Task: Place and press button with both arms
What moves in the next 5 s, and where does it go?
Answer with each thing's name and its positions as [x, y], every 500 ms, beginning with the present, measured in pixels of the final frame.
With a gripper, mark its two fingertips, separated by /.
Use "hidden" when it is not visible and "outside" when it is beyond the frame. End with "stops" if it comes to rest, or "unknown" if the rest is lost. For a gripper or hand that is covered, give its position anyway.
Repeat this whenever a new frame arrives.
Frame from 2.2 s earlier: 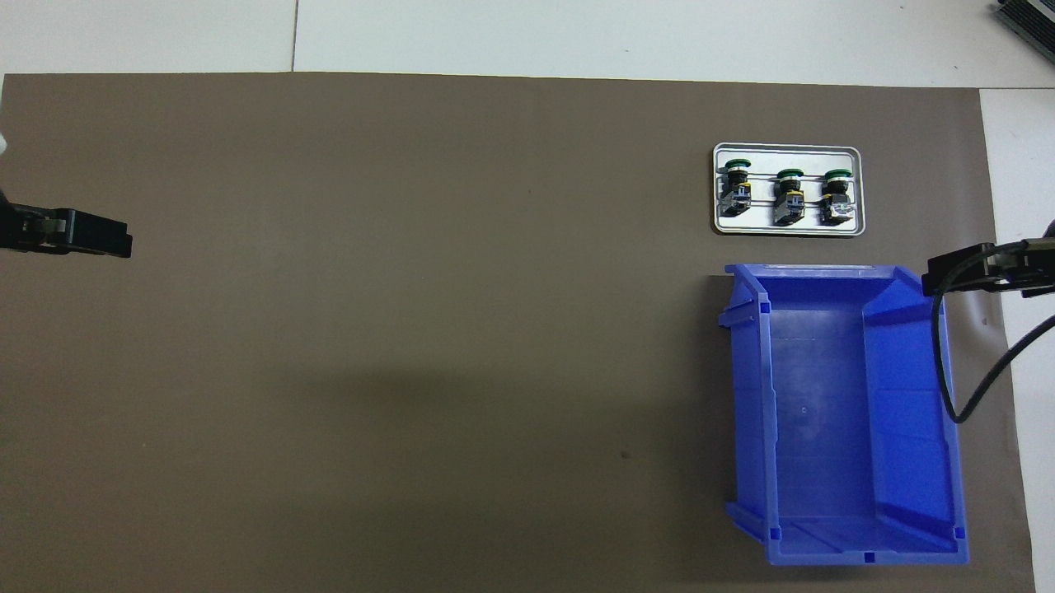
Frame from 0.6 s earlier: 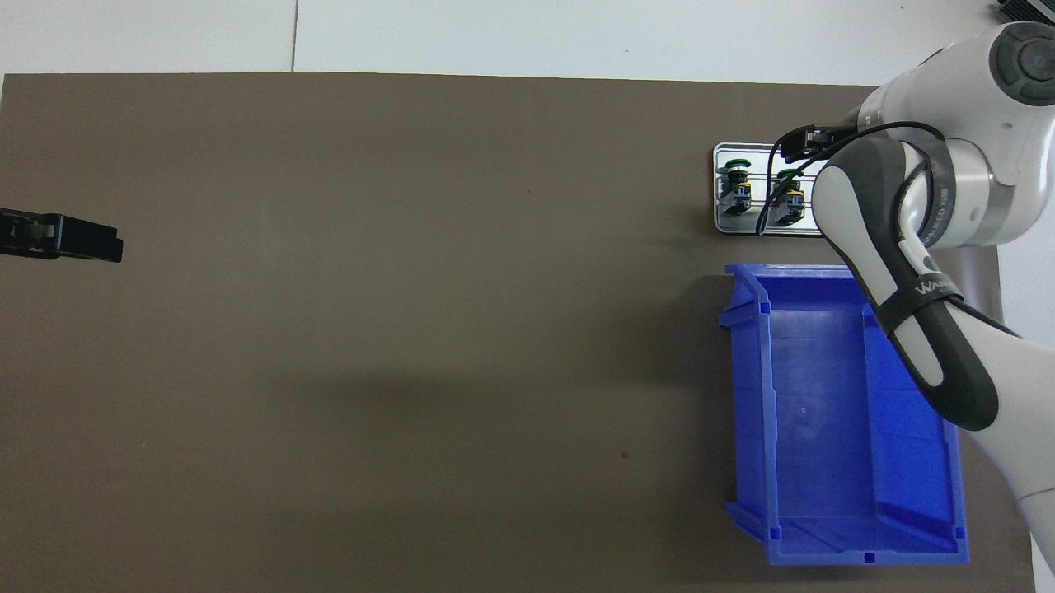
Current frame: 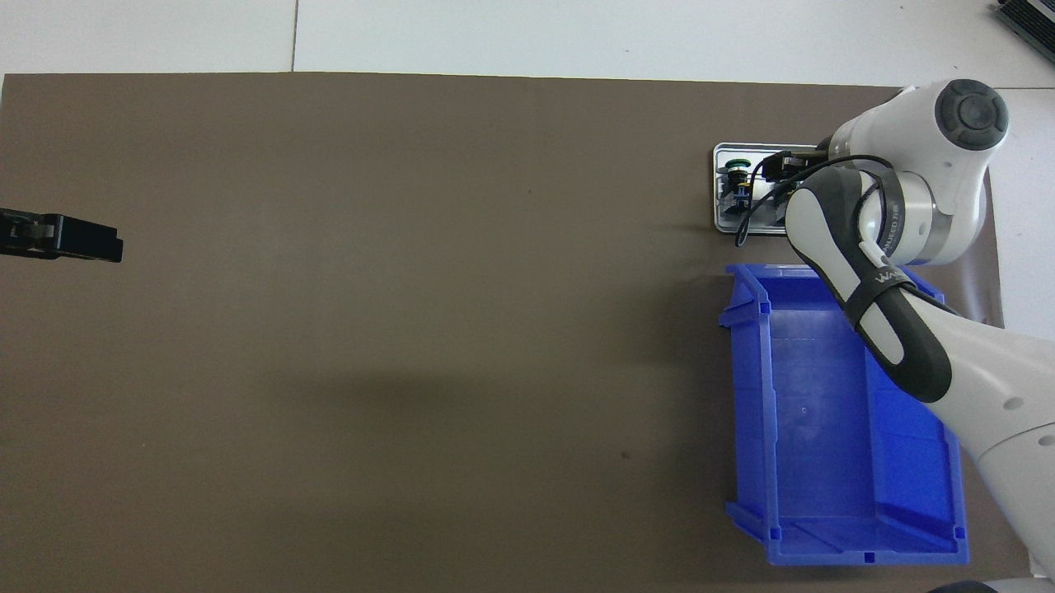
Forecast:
green-capped push button: hidden [790, 196] [790, 194] [795, 160] hidden hidden hidden hidden hidden hidden [499, 306]
robot's left gripper: [109, 248]/[11, 243] [109, 248]/[10, 243] [109, 248]/[10, 243] [109, 248]/[10, 243] [109, 248]/[10, 243] [113, 249]/[14, 243] [125, 249]/[27, 240] [123, 263]/[29, 242] [124, 260]/[33, 230] [147, 262]/[59, 226] [227, 265]/[161, 213]
robot's right gripper: [821, 185]/[769, 181] [814, 201]/[773, 199] [800, 192]/[781, 192] [799, 161]/[777, 163] [662, 201]/[639, 197] [564, 253]/[546, 238] [494, 292]/[489, 272] [494, 304]/[489, 285] [499, 310]/[497, 291] [504, 324]/[494, 267] [603, 252]/[574, 189]

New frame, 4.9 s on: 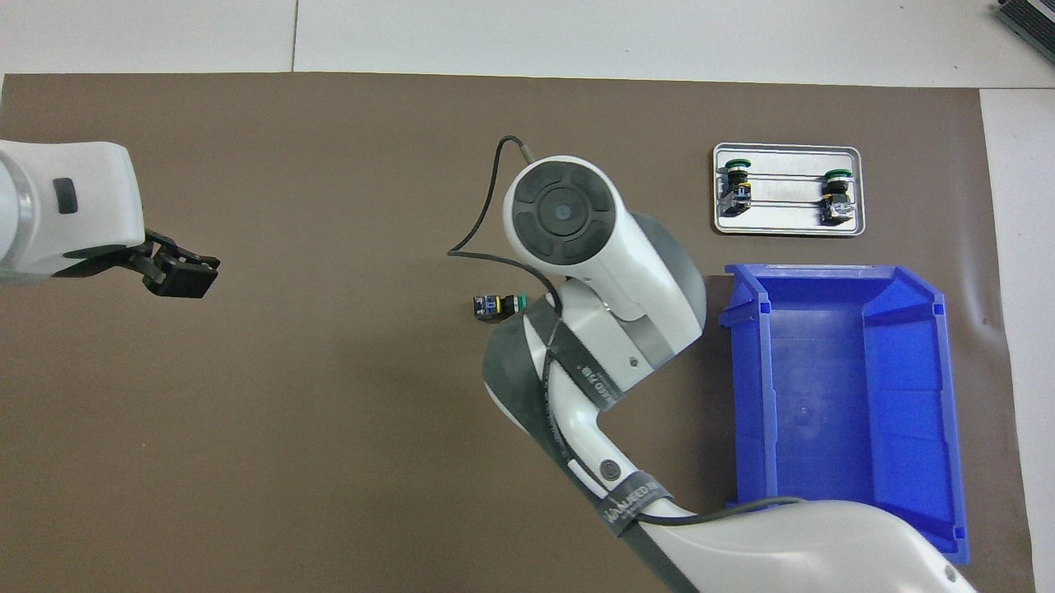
robot's left gripper: [202, 263]/[128, 214] [328, 279]/[285, 223] [433, 307]/[404, 254] [479, 314]/[454, 263] [510, 296]/[489, 246] [520, 313]/[504, 263] [525, 332]/[510, 283] [525, 328]/[509, 280] [529, 333]/[515, 286] [529, 323]/[519, 291] [527, 317]/[520, 294]
robot's right gripper: [569, 264]/[545, 201] [748, 216]/[699, 157] [961, 210]/[881, 175] [1007, 263]/[915, 242] [1003, 274]/[911, 271] [1009, 274]/[918, 270] [1013, 276]/[922, 268] [1006, 277]/[915, 269] [1003, 290]/[912, 286] stops

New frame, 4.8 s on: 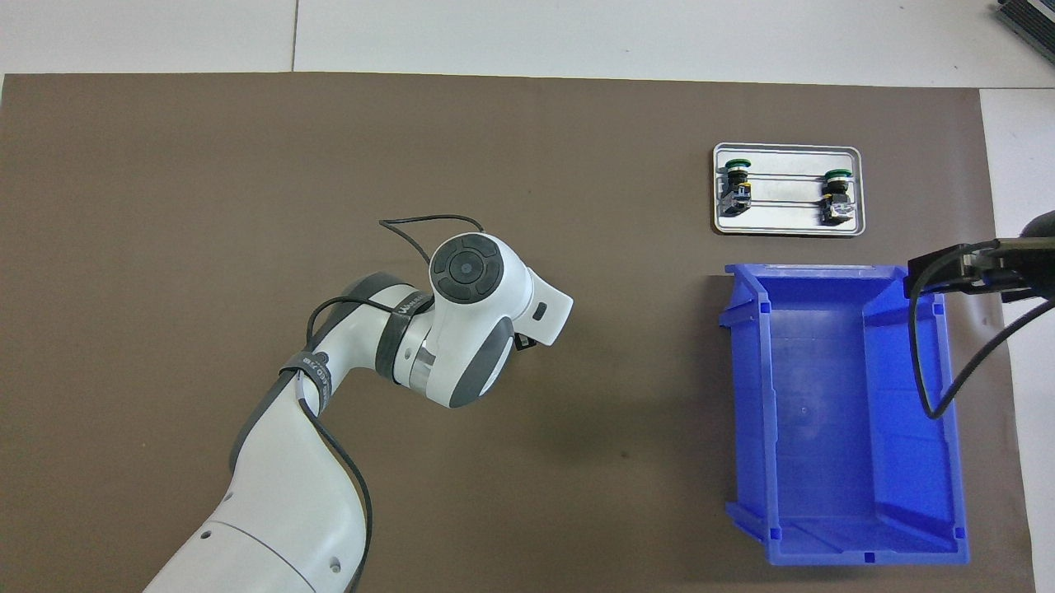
green-capped push button: hidden hidden hidden [448, 237] [393, 238] [376, 271] [398, 291] [420, 312] [437, 327] stops
robot's left gripper: [527, 317]/[520, 294] [526, 314]/[518, 292] [504, 288]/[496, 266] [470, 250]/[461, 226] [409, 251]/[403, 226] [390, 287]/[384, 261] [413, 321]/[406, 296] [431, 327]/[424, 302] [454, 327]/[446, 303] [461, 335]/[453, 310] [458, 334]/[451, 310]

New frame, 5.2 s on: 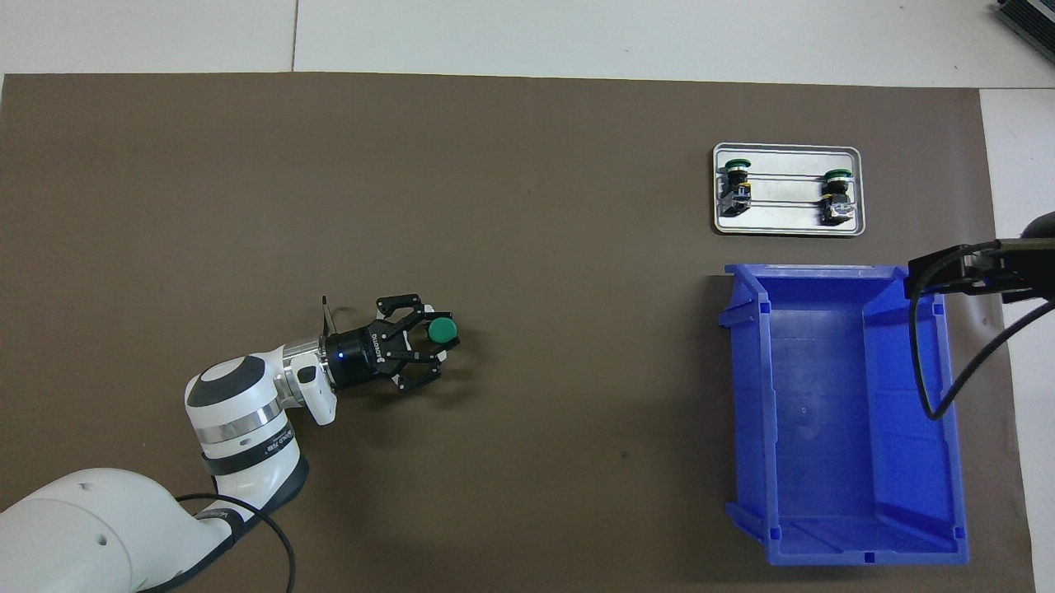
robot's left gripper: [460, 335]/[453, 311] [458, 335]/[451, 311] [456, 330]/[448, 307] [451, 318]/[442, 296] [450, 316]/[440, 295] [449, 316]/[439, 296] [448, 316]/[438, 295] [445, 320]/[429, 290] [443, 320]/[427, 288] [438, 316]/[418, 280] [433, 309]/[409, 267]

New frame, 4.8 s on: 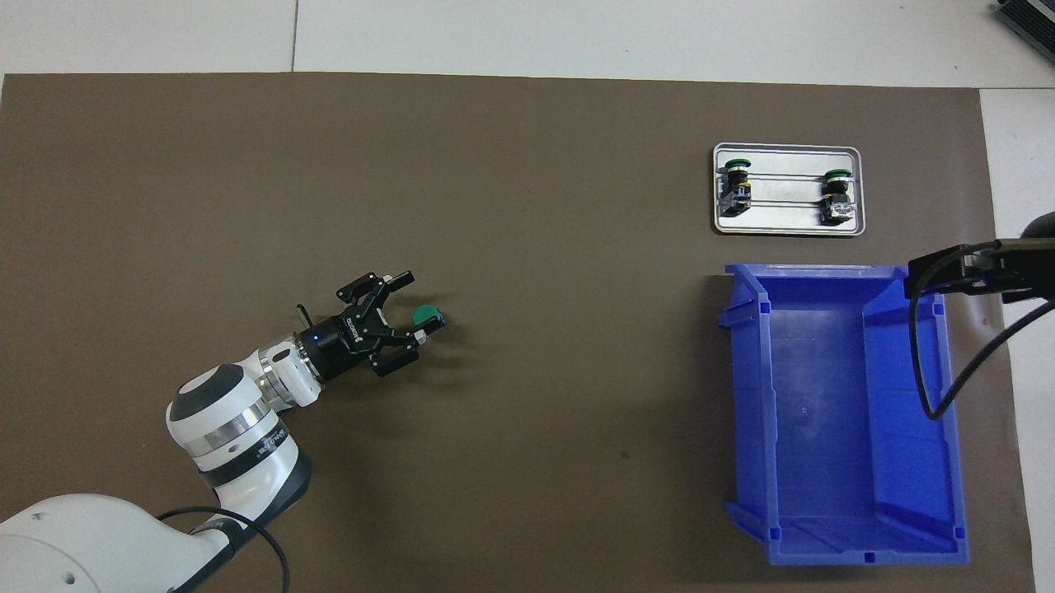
robot's left gripper: [435, 315]/[410, 273] [430, 288]/[404, 248] [446, 229]/[404, 197] [449, 229]/[406, 188] [425, 238]/[386, 193] [328, 247]/[275, 208] [231, 314]/[158, 281] [233, 337]/[152, 321] [334, 316]/[289, 316] [396, 294]/[395, 294] [408, 287]/[407, 288]

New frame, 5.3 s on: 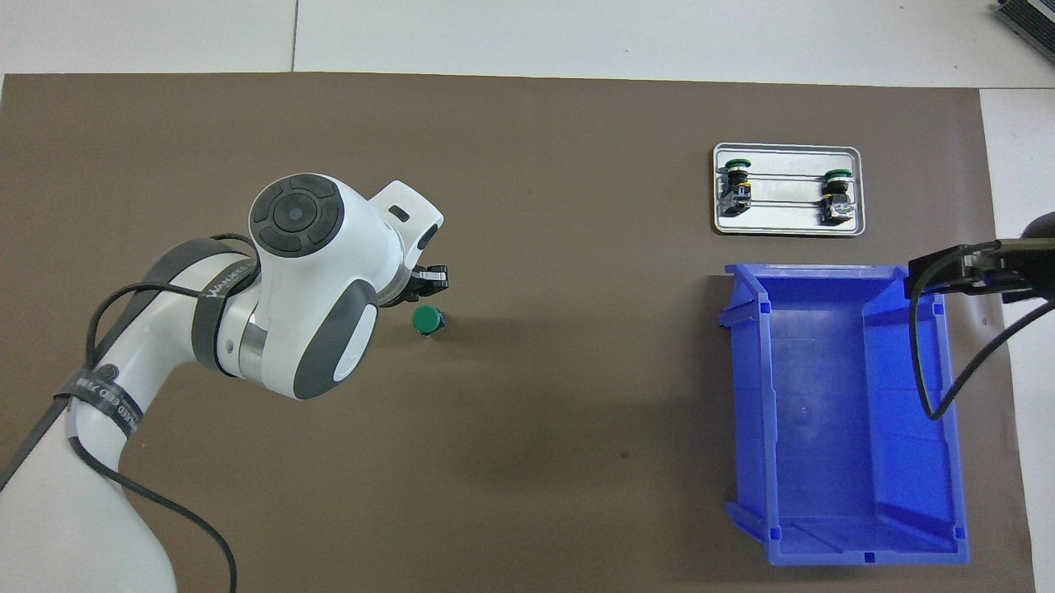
robot's left gripper: [413, 291]/[412, 291] [420, 302]/[419, 302] [421, 301]/[420, 301] [401, 272]/[400, 272] [236, 241]/[235, 241] [137, 254]/[116, 255] [136, 247]/[46, 251] [126, 249]/[31, 250] stops
robot's right gripper: [1003, 292]/[912, 288] [1003, 292]/[912, 288] [1003, 292]/[912, 288] [1003, 292]/[912, 288] [1003, 292]/[912, 288] [1001, 285]/[910, 285] [747, 275]/[663, 270] [520, 309]/[460, 273] [455, 329]/[410, 286] [447, 327]/[402, 286] [450, 330]/[414, 297]

